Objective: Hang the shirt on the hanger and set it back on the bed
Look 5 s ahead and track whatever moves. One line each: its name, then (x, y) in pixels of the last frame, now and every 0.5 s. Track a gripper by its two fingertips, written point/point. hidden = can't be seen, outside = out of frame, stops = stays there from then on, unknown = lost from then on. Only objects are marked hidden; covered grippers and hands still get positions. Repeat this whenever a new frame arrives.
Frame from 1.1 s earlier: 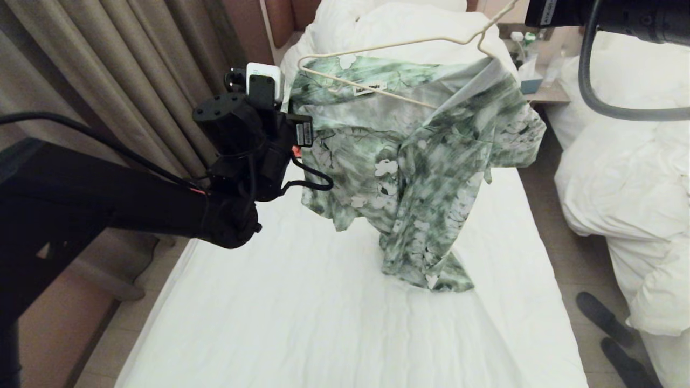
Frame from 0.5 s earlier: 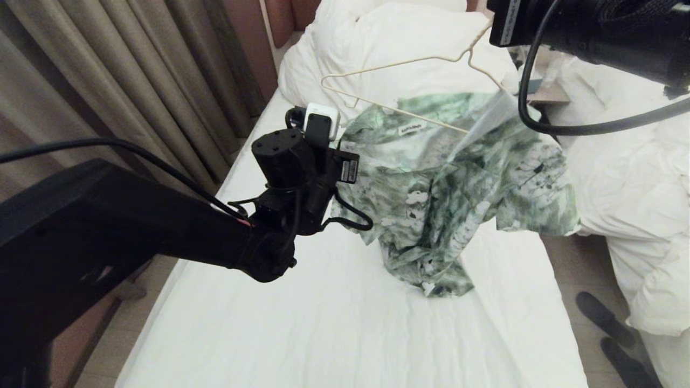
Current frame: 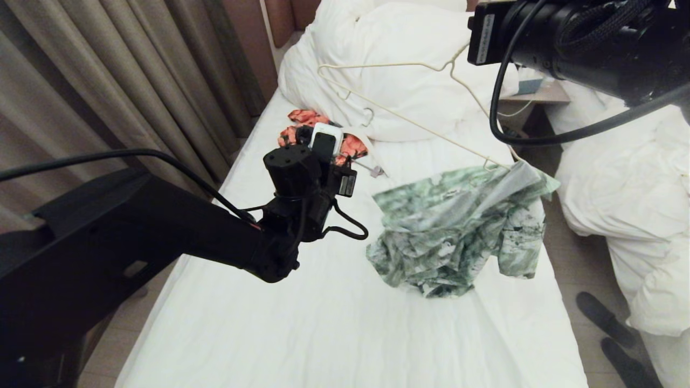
green patterned shirt: (458, 225) (458, 244) (458, 264) stops
beige wire hanger: (433, 103) (431, 125) (429, 147) (475, 234) (482, 272) (467, 281) stops
robot's left gripper: (324, 152)/(349, 159) (296, 137)/(337, 147) (288, 122)/(308, 126) (287, 112)/(288, 112) (286, 112)/(287, 112) (287, 112)/(288, 112) (287, 111)/(287, 111) (272, 110)/(273, 110) (223, 158)/(224, 159) (55, 161)/(57, 160) outside
robot's right gripper: (466, 14)/(468, 14) (439, 51)/(440, 51) (443, 75)/(444, 75) (466, 181)/(467, 180) (478, 227)/(479, 227) (465, 240)/(475, 239) (464, 232)/(495, 230) (473, 230)/(480, 229) (512, 236)/(513, 236) (652, 233)/(654, 233) outside

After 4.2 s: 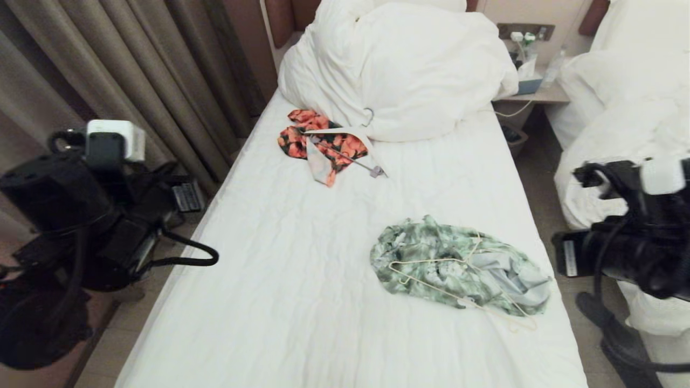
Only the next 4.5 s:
robot's left gripper: (175, 167)/(176, 167) outside outside outside outside outside stops
robot's right gripper: (548, 236)/(550, 236) outside outside outside outside outside outside stops

